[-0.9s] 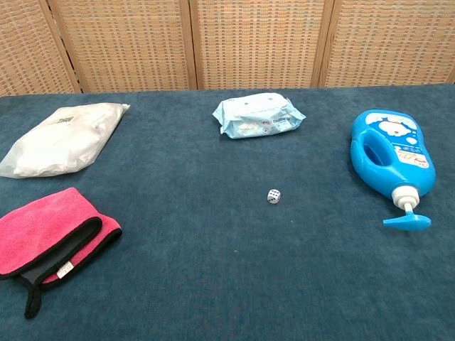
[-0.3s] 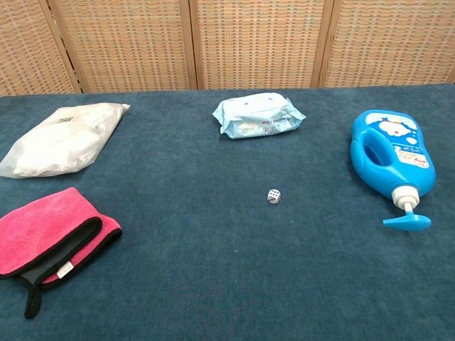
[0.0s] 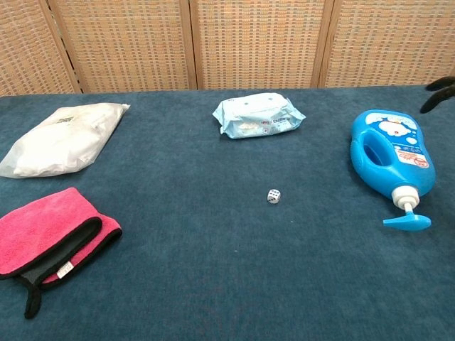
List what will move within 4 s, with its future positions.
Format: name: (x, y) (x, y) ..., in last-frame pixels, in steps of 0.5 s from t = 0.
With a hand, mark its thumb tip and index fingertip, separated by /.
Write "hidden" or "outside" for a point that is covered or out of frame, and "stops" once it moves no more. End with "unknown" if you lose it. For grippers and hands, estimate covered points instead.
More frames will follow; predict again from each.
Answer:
small white die: (274, 196) (274, 196) (274, 196) (274, 196) (274, 196) (272, 193) (265, 161) (266, 118) (249, 223)
robot hand: (454, 136)/(422, 112) (344, 174)/(332, 154) (308, 188)/(297, 171) (285, 202)/(277, 186) (277, 204)/(271, 189) (273, 197)/(269, 186) (266, 165)/(261, 154) (274, 95)/(263, 78) (279, 97)/(252, 50)

